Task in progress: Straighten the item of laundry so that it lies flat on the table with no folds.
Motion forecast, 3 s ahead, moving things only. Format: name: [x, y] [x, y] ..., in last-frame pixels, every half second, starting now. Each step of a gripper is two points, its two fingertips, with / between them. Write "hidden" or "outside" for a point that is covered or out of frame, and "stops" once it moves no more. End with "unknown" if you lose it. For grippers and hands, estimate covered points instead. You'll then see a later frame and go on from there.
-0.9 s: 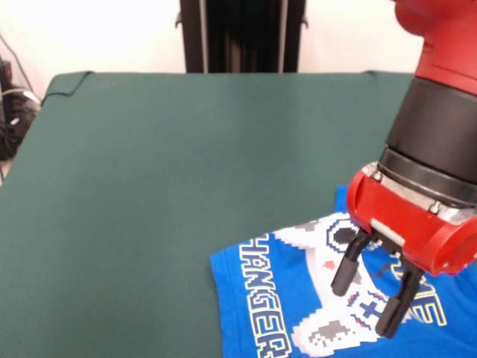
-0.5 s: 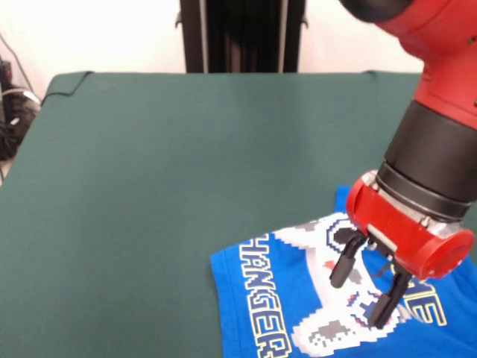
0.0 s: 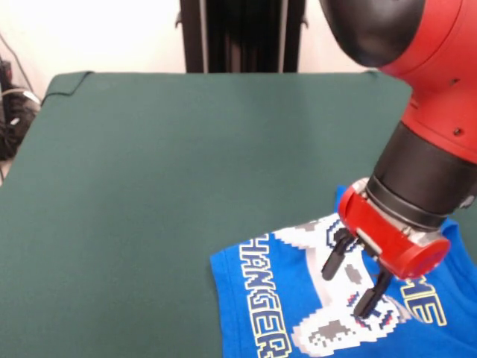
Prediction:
gripper: [352, 311]/[328, 282] [332, 295]/[311, 268] [308, 283]/[289, 257] [303, 287]/[283, 262] [302, 288]/[279, 263] [301, 287]/[277, 263] [277, 279]/[256, 255]

